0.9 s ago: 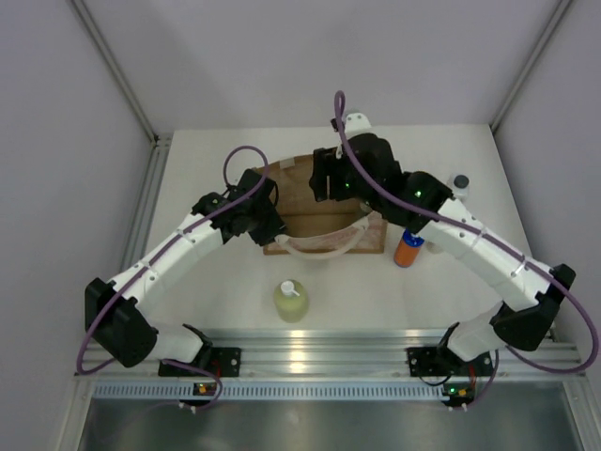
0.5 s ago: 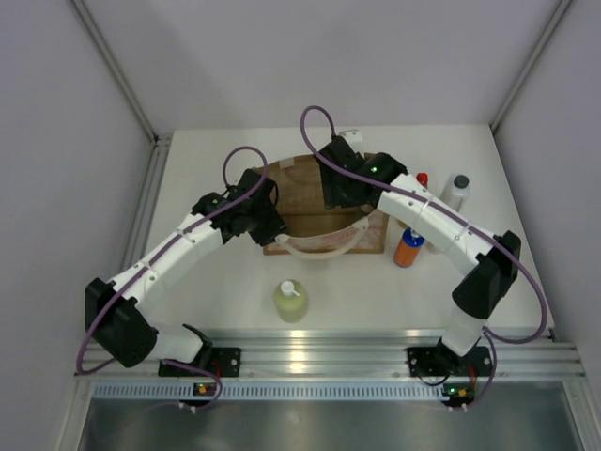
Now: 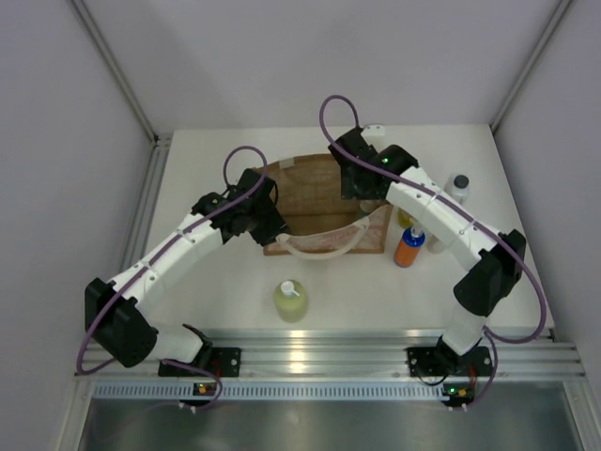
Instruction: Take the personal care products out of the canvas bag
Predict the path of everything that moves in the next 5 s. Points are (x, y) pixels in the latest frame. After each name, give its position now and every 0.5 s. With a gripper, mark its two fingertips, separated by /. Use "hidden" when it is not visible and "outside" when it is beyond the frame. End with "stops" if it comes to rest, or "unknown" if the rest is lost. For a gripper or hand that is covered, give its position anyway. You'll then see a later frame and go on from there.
grey-green pump bottle: (361, 223) (361, 223) (361, 222) (355, 213) (354, 208) (353, 203) (354, 201) (358, 202) (380, 209) (403, 223) (403, 250)
robot's right gripper: (356, 192)/(382, 191) (361, 198)/(380, 197) (361, 199)/(376, 199) (351, 183)/(367, 182) (352, 183)/(368, 180) (349, 178)/(365, 174) (349, 171)/(366, 165) (356, 176)/(372, 170) (375, 170)/(393, 163) (403, 190)/(421, 184) (411, 234)/(428, 228)

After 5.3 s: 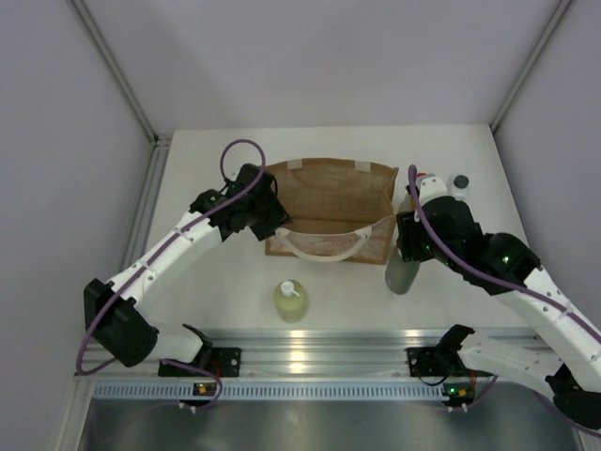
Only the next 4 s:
grey-green pump bottle: (404, 265) (395, 267) (390, 271) (385, 275) stops
robot's left gripper: (279, 230)/(292, 220) (279, 230)/(292, 221) (274, 235)/(295, 220) (270, 232)/(298, 214) (260, 218)/(290, 203) (220, 193)/(257, 183) (154, 193)/(198, 183) (120, 211)/(167, 200) (121, 213)/(167, 201)
robot's right gripper: (399, 241)/(415, 235) (386, 257)/(401, 253) (374, 249)/(400, 240) (371, 208)/(407, 195) (356, 185)/(394, 176) (387, 173)/(430, 170) (451, 185)/(500, 188) (480, 208)/(531, 213) (477, 218)/(526, 222)

